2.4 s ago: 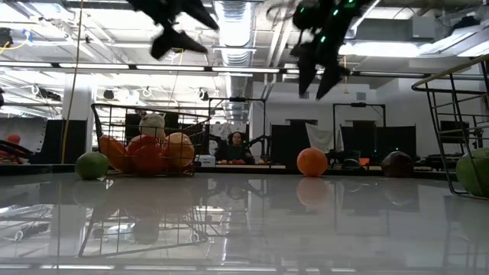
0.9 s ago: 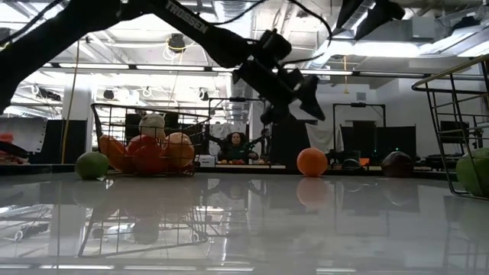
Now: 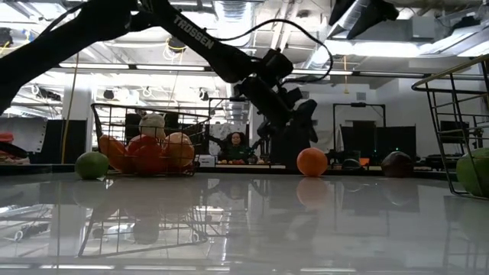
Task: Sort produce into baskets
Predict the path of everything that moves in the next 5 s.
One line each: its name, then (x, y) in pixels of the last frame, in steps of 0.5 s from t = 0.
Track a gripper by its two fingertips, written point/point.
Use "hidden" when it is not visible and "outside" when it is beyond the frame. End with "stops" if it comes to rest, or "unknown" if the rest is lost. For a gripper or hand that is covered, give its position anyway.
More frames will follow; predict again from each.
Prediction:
orange: (312, 162) (312, 162) (312, 162) (312, 162) (312, 162) (312, 162) (312, 162) (311, 162) (307, 162) (298, 162) (282, 161)
robot's left gripper: (301, 143)/(319, 138) (307, 95)/(319, 89) (254, 82)/(262, 75) (203, 38)/(210, 26) (182, 25)/(186, 9) (174, 24)/(178, 8) (167, 40)/(172, 25) (171, 34)/(175, 18) stops
robot's right gripper: (329, 26)/(348, 40) (326, 27)/(344, 41) (306, 36)/(322, 51) (284, 112)/(303, 117) (304, 137)/(324, 133) (324, 148)/(340, 141) (316, 133)/(330, 129) (321, 134)/(339, 129) (325, 149)/(340, 140) (313, 153)/(327, 145) (278, 135)/(284, 130)

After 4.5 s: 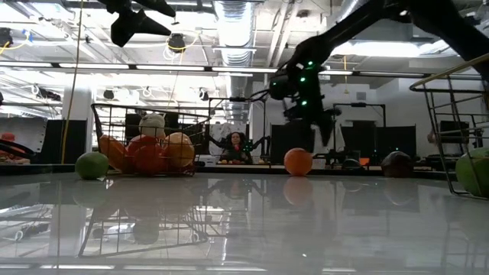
orange: (298, 162) (282, 161) (268, 161) (260, 161) (258, 160) (238, 160) (219, 159) stops
robot's left gripper: (171, 33)/(176, 17) (171, 33)/(175, 17) (171, 33)/(175, 17) (171, 33)/(175, 17) (171, 34)/(176, 18) (171, 34)/(176, 18) (170, 35)/(175, 19) (167, 28)/(172, 11) (163, 23)/(168, 6) (160, 24)/(165, 7) (159, 24)/(163, 7)
robot's right gripper: (313, 153)/(327, 145) (278, 135)/(284, 130) (249, 132)/(264, 134) (253, 152)/(269, 154) (253, 150)/(265, 155) (254, 153)/(260, 156) (252, 138)/(258, 144) (220, 113)/(232, 126) (212, 113)/(228, 126) (212, 126)/(229, 137) (201, 150)/(217, 159)

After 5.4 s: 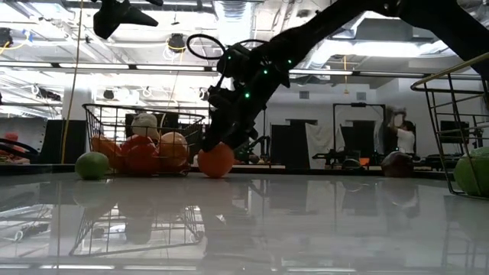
orange: (215, 160) (225, 110) (271, 56) hidden hidden hidden hidden hidden hidden hidden hidden
robot's left gripper: (159, 24)/(163, 6) (155, 29)/(162, 14) (154, 28)/(161, 13) (154, 29)/(160, 16) (157, 31)/(164, 22) (158, 30)/(165, 18) (157, 30)/(165, 18) (168, 47)/(176, 35) (174, 46)/(181, 33) (172, 44)/(179, 31) (172, 44)/(178, 31)
robot's right gripper: (204, 148)/(218, 156) (220, 99)/(229, 119) (271, 47)/(270, 80) (385, 1)/(371, 50) outside (433, 39)/(436, 69) (382, 117)/(409, 122) (377, 133)/(407, 135) (343, 114)/(371, 121) (357, 134)/(383, 132) (371, 140)/(392, 134)

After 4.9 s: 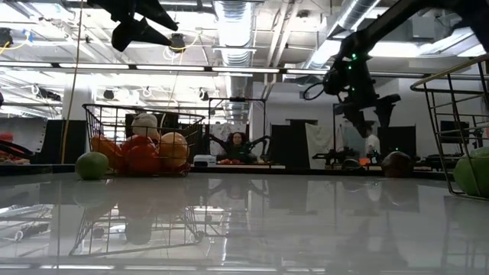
orange: hidden hidden hidden hidden hidden hidden hidden hidden (472, 132) (465, 134) (457, 135)
gold wire basket with fruit: (461, 128) (461, 128) (461, 128) (461, 128) (461, 128) (461, 128) (457, 129) (450, 129) (444, 130) (440, 129) (436, 128)
robot's left gripper: (172, 44)/(178, 31) (171, 45)/(177, 32) (170, 46)/(176, 33) (170, 46)/(176, 33) (180, 53)/(187, 40) (229, 93)/(236, 80) (246, 89)/(253, 75) (235, 73)/(242, 58) (223, 67)/(230, 54) stops
robot's right gripper: (368, 137)/(389, 131) (379, 149)/(398, 143) (371, 135)/(391, 131) (365, 130)/(387, 127) (371, 138)/(394, 135) (361, 136)/(387, 137) (347, 129)/(373, 132) (327, 155)/(348, 157) (324, 151)/(345, 154) (350, 147)/(369, 141) (375, 154)/(397, 147)

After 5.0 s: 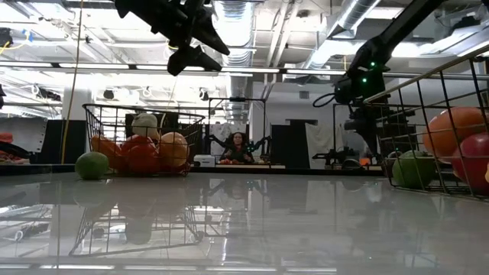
dark purple fruit: (398, 164) (386, 164) (332, 163) (249, 160) (193, 160) (191, 160) (191, 160) (191, 160) (192, 161) (197, 161) (206, 147)
wire basket with garlic and other produce: (144, 141) (144, 141) (144, 141) (144, 141) (144, 141) (144, 141) (134, 140) (125, 140) (118, 140) stops
robot's left gripper: (222, 68)/(229, 55) (223, 67)/(229, 52) (223, 67)/(229, 52) (221, 80)/(229, 68) (230, 128)/(239, 123) (217, 145)/(227, 144) (199, 144)/(206, 147) (186, 142)/(188, 148) (196, 140)/(205, 148) (185, 162)/(191, 173) (192, 162)/(196, 170)
robot's right gripper: (375, 154)/(397, 147) (380, 163)/(401, 156) (331, 133)/(351, 133) (294, 143)/(316, 149) (293, 109)/(313, 119) (282, 102)/(302, 114) (277, 99)/(298, 113) (275, 97)/(296, 111) stops

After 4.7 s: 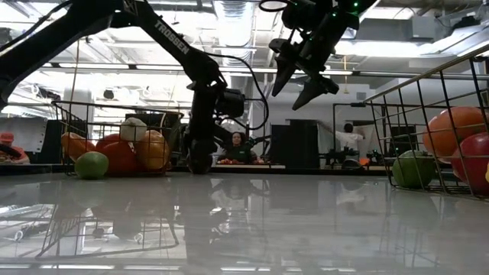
dark purple fruit: (199, 161) (211, 137) (269, 91) (328, 44) (386, 16) (447, 64) hidden hidden hidden hidden hidden
robot's left gripper: (189, 163)/(194, 172) (201, 147)/(206, 153) (235, 85)/(243, 76) (320, 38)/(328, 8) (392, 31)/outside (416, 49)/outside (380, 51)/outside (244, 62)/(243, 32) (130, 114)/(97, 123) (115, 146)/(73, 154) (110, 157)/(69, 165)
robot's right gripper: (273, 95)/(294, 110) (277, 95)/(297, 109) (302, 76)/(321, 90) (330, 50)/(351, 63) (338, 39)/(359, 53) (337, 37)/(358, 52) (338, 37)/(360, 51) (337, 32)/(358, 47) (331, 21)/(350, 39) (324, 5)/(342, 27) (324, 1)/(341, 23)

